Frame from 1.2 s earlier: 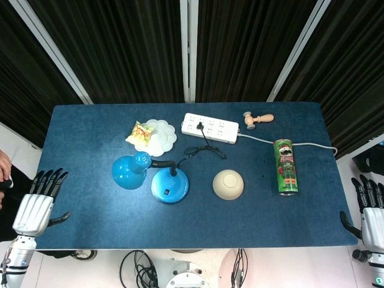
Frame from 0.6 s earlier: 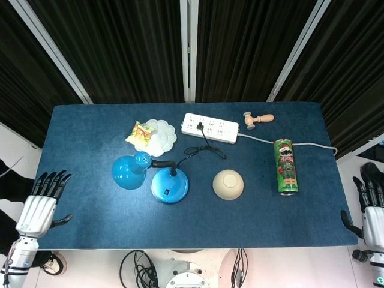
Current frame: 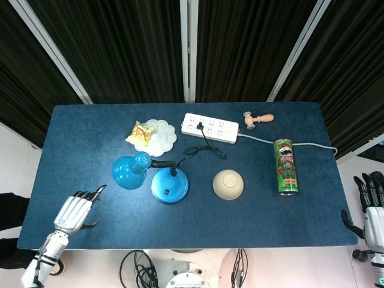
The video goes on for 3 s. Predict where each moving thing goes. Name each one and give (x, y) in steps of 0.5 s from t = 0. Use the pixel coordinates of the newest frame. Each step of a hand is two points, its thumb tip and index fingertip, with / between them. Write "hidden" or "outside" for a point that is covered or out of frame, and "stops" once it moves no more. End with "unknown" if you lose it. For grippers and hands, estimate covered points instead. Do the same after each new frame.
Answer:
left robot hand: (98, 222)/(106, 185) (131, 217)/(143, 195) (146, 213)/(159, 193) (149, 209)/(162, 191) (152, 209)/(166, 191) stops
right robot hand: (343, 211)/(355, 176) (346, 212)/(358, 178) (347, 212)/(360, 179) (351, 212)/(365, 179) (353, 212)/(368, 178) stops

